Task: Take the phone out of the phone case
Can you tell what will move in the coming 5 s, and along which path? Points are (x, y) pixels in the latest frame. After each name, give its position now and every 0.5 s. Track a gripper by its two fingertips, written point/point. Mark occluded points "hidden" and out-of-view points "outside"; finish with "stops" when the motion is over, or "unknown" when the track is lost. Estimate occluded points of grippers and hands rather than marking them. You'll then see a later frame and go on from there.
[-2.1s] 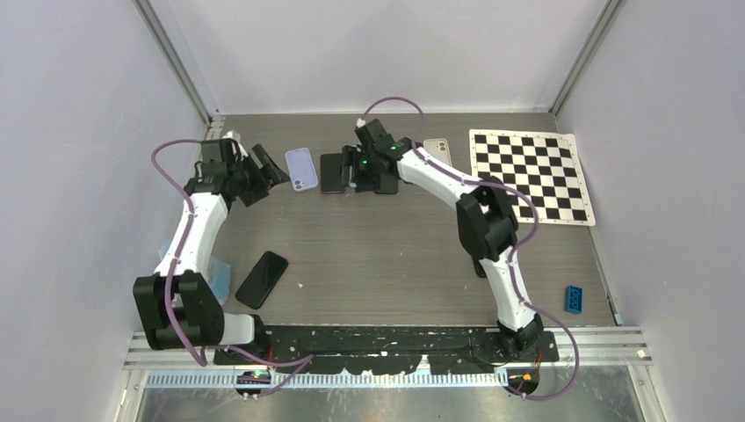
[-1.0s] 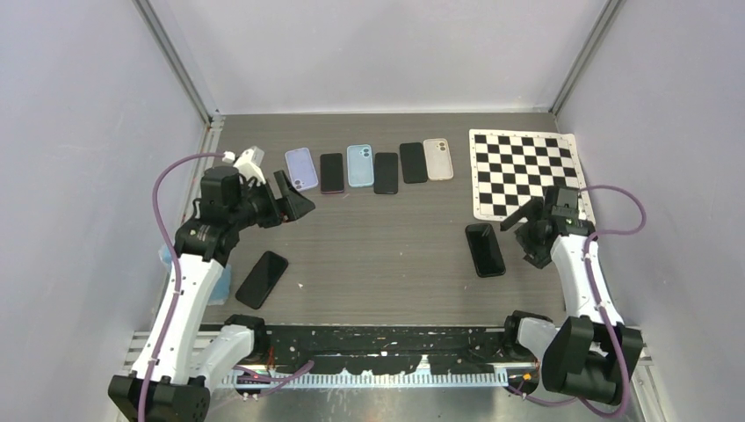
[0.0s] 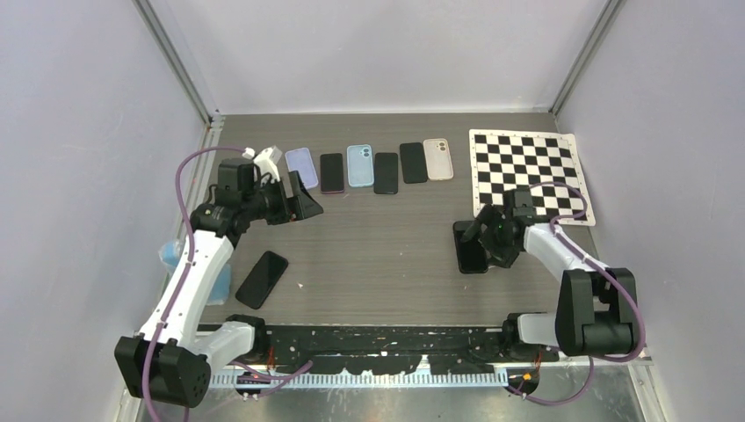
black-screened smartphone: (469, 247) (469, 247) (469, 247) (445, 242) (402, 236) (396, 263) stops
black phone case: (469, 247) (469, 247) (469, 247) (445, 242) (402, 236) (396, 263) stops
robot's left gripper: (300, 213)/(322, 208) (299, 212)/(321, 208) (299, 213)/(321, 208) (303, 215)/(324, 209) (315, 228)/(332, 214) (307, 229)/(324, 214) (306, 231)/(324, 217) (305, 231)/(324, 218) (305, 232)/(324, 218) (301, 231)/(321, 217) (283, 229)/(310, 214)
robot's right gripper: (463, 241)/(488, 261) (454, 246)/(485, 257) (454, 250)/(484, 257) (439, 243)/(466, 254) (397, 223)/(410, 233) (363, 238)/(380, 247) (393, 258)/(418, 247) (401, 275)/(424, 255) (400, 281)/(420, 259) stops

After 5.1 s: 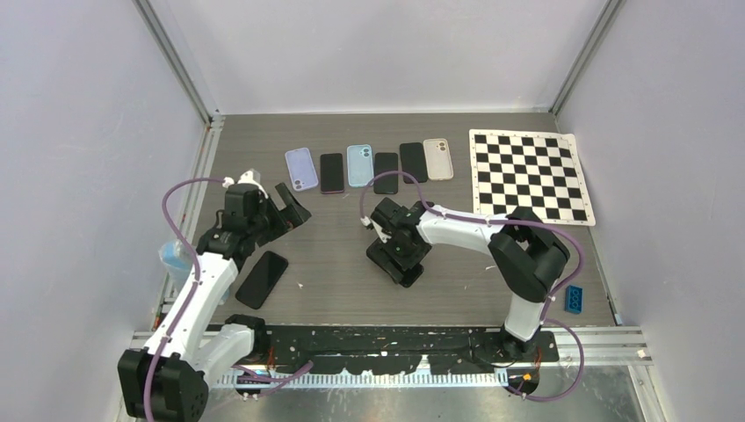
black-screened smartphone: (395, 262) (358, 251) (342, 245) (334, 244) (333, 239) (333, 225) (331, 206) (327, 180) (324, 171) stops
black phone case: (395, 262) (358, 251) (342, 245) (334, 244) (333, 239) (333, 225) (331, 206) (327, 180) (324, 171) stops
robot's left gripper: (281, 229)/(308, 213) (284, 241)/(310, 224) (306, 250)/(326, 232) (317, 248)/(332, 235) (330, 241)/(332, 240) (329, 234)/(331, 233) (332, 194)/(333, 192) (323, 168)/(324, 166) stops
robot's right gripper: (397, 280)/(416, 262) (354, 265)/(377, 260) (335, 257)/(357, 259) (325, 255)/(346, 260) (325, 257)/(345, 262) (336, 244)/(359, 247) (348, 220)/(363, 225) (337, 210)/(343, 212) (331, 207)/(333, 208) (328, 204)/(331, 204) (324, 205)/(325, 205)

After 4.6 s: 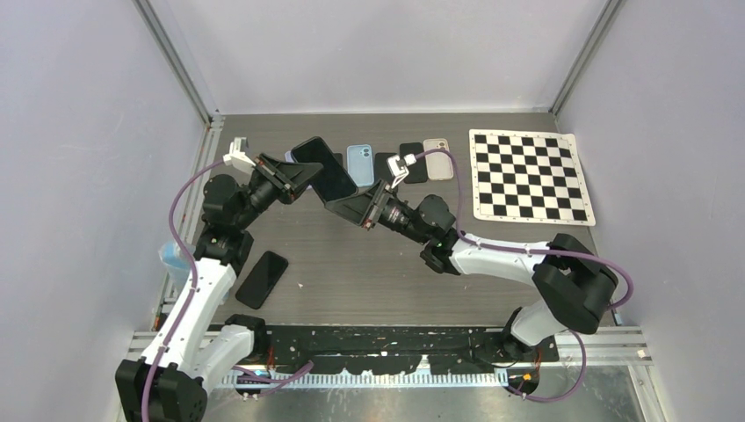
black-screened smartphone: (324, 171) (324, 174) (326, 179) (326, 186) (322, 190) (322, 192) (325, 196) (325, 194) (326, 195) (330, 197) (334, 197)
black phone case: (324, 171) (324, 174) (326, 179) (326, 186) (322, 190) (322, 192) (325, 196) (325, 194) (326, 195) (330, 197) (334, 197)
robot's left gripper: (320, 166)/(321, 164) (320, 170)/(321, 167) (323, 175)/(323, 171) (326, 183)/(327, 179) (313, 181)/(315, 178) (322, 185)/(324, 184) (325, 185)/(326, 184) (326, 184)/(327, 184) (327, 185)/(327, 184) (329, 188)/(330, 186) (340, 190)/(340, 187)
robot's right gripper: (326, 205)/(328, 205) (324, 207)/(325, 207) (325, 213)/(327, 211) (332, 233)/(334, 230) (348, 243)/(357, 229) (346, 234)/(355, 225) (337, 221)/(340, 220) (339, 219)/(344, 219) (340, 225)/(342, 224) (337, 237)/(337, 236) (345, 243)/(345, 243)

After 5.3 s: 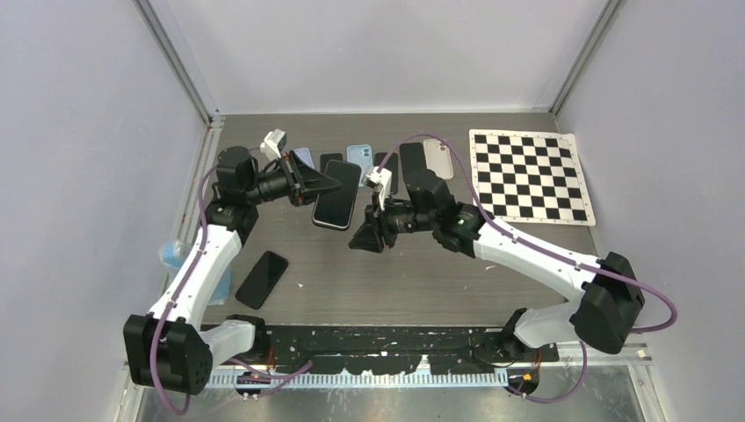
black-screened smartphone: (336, 194) (336, 188) (333, 184) (329, 179) (331, 177) (333, 180) (332, 184) (327, 191) (322, 193) (321, 190) (330, 195)
black phone case: (336, 194) (336, 188) (333, 184) (329, 179) (331, 177) (333, 181) (332, 185) (327, 191) (322, 193) (321, 190) (330, 196)
robot's left gripper: (339, 185)/(340, 182) (338, 177)/(339, 175) (336, 176)/(336, 173) (331, 171)/(330, 167) (326, 163)/(325, 159) (332, 171)/(331, 167) (329, 180)/(328, 177) (322, 184)/(321, 180) (319, 187)/(318, 184) (317, 184)/(316, 181) (332, 191)/(332, 188)
robot's right gripper: (350, 245)/(354, 237) (344, 240)/(348, 230) (335, 220)/(336, 218) (336, 212)/(337, 211) (341, 204)/(343, 204) (356, 209)/(363, 210) (355, 231)/(357, 222) (348, 212)/(351, 208) (341, 212)/(346, 210) (337, 206)/(343, 209) (335, 195)/(339, 202)

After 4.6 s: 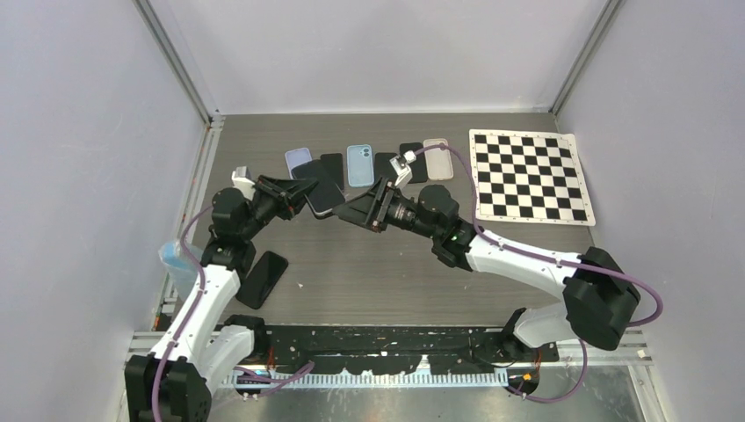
black-screened smartphone: (320, 189) (334, 198) (331, 193) (327, 193) (324, 191) (320, 183) (320, 178) (322, 175) (337, 165) (348, 156) (351, 152)
black phone case: (320, 189) (334, 199) (331, 194) (327, 193) (324, 191) (320, 183) (320, 178) (322, 176) (337, 166) (348, 157) (351, 153)
robot's left gripper: (317, 183)/(317, 180) (332, 189)/(332, 187) (328, 184)/(328, 181) (325, 188)/(325, 184) (323, 186)/(323, 183) (317, 177)/(317, 173) (314, 170)/(314, 166) (322, 169)/(322, 167) (322, 182)/(331, 171) (333, 194)/(339, 189) (338, 186)/(344, 182)
robot's right gripper: (335, 207)/(341, 212) (336, 193)/(341, 201) (364, 195)/(370, 196) (342, 215)/(345, 214) (340, 210)/(344, 211) (341, 191)/(343, 199) (339, 182)/(339, 192) (335, 183)/(336, 189) (341, 182)/(341, 183) (359, 165)/(359, 166) (361, 163)/(360, 165)

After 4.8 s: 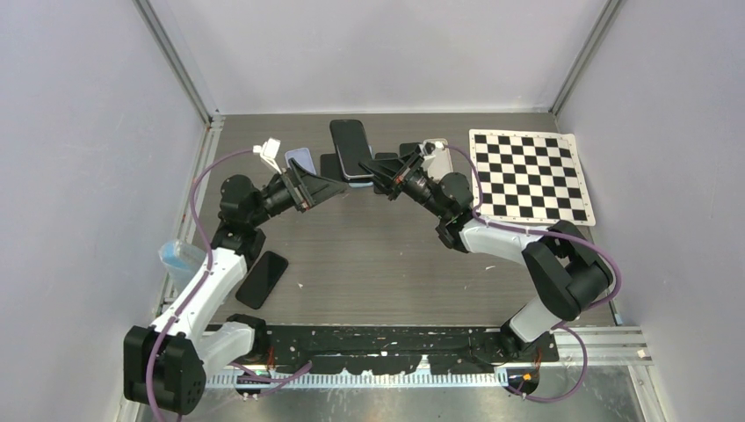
black-screened smartphone: (353, 150) (349, 154) (347, 157) (348, 155) (347, 155) (342, 166) (365, 183) (442, 205) (447, 217) stops
black phone case: (353, 152) (349, 155) (347, 158) (348, 156) (347, 157) (341, 169) (353, 183) (403, 196) (413, 214) stops
robot's left gripper: (338, 188)/(345, 184) (338, 183)/(343, 178) (337, 181)/(340, 177) (335, 180)/(342, 178) (336, 182)/(342, 180) (339, 187)/(340, 186) (348, 196)/(349, 195) (401, 209)/(402, 207) (410, 229)/(414, 225) (401, 242)/(417, 231) (359, 239)/(387, 231)
robot's right gripper: (360, 163)/(360, 164) (359, 165)/(358, 166) (356, 168)/(355, 170) (356, 166)/(355, 168) (358, 164)/(357, 165) (347, 176)/(347, 178) (370, 205)/(370, 206) (446, 216)/(447, 217) (450, 224)/(450, 226) (444, 223)/(451, 232) (449, 224)/(467, 243)

